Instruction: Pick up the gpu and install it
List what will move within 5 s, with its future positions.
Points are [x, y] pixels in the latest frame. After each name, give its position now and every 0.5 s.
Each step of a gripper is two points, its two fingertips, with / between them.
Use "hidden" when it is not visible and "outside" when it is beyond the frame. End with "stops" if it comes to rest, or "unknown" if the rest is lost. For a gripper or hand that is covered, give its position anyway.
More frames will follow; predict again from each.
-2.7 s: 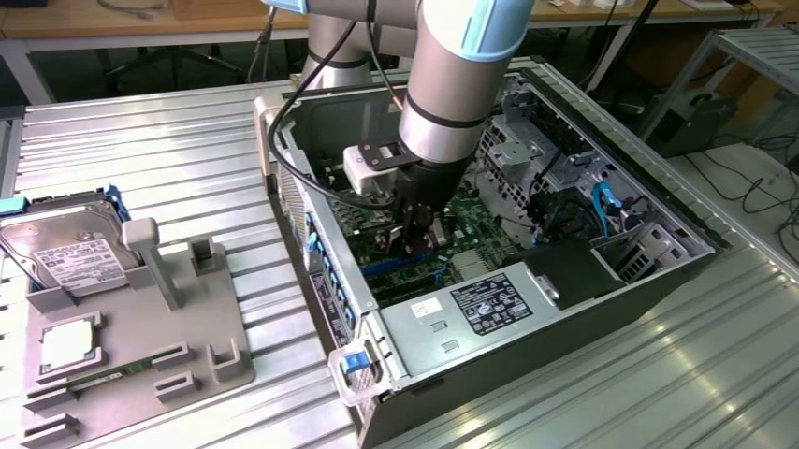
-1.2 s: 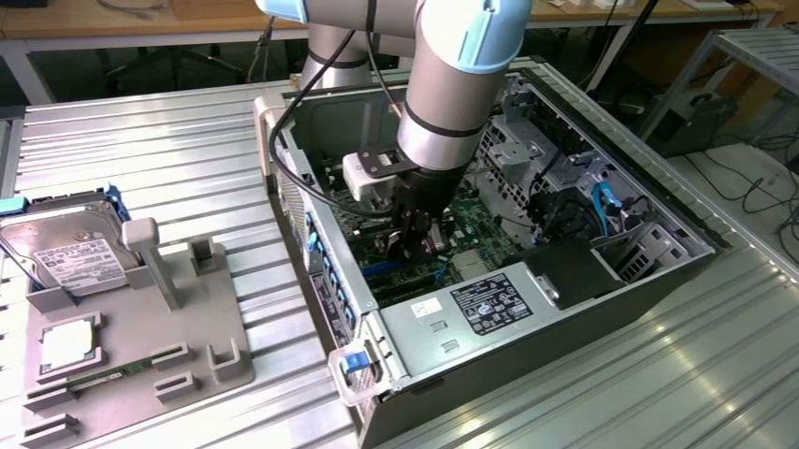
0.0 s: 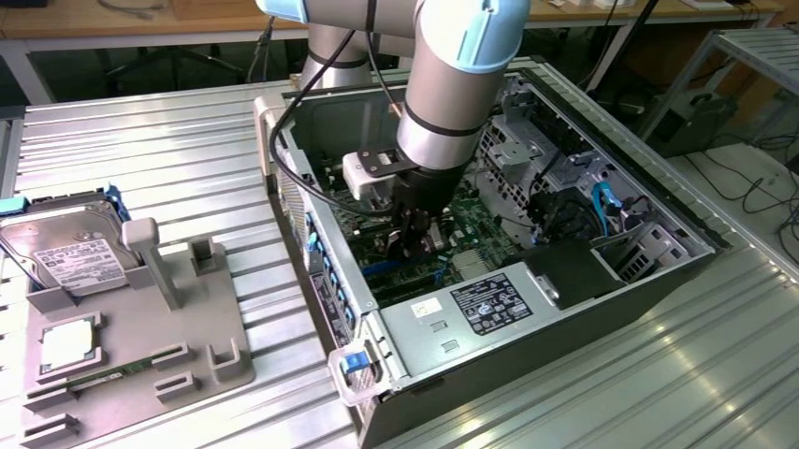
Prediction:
gripper: [398, 248]/[403, 259] [397, 249]/[403, 260] [397, 249]/[403, 260] [397, 250]/[403, 261] [396, 252]/[402, 263] [396, 253]/[402, 264] [395, 255]/[401, 266] [394, 253]/[402, 268] [395, 249]/[403, 264] [398, 239]/[406, 255] [400, 229]/[409, 244]

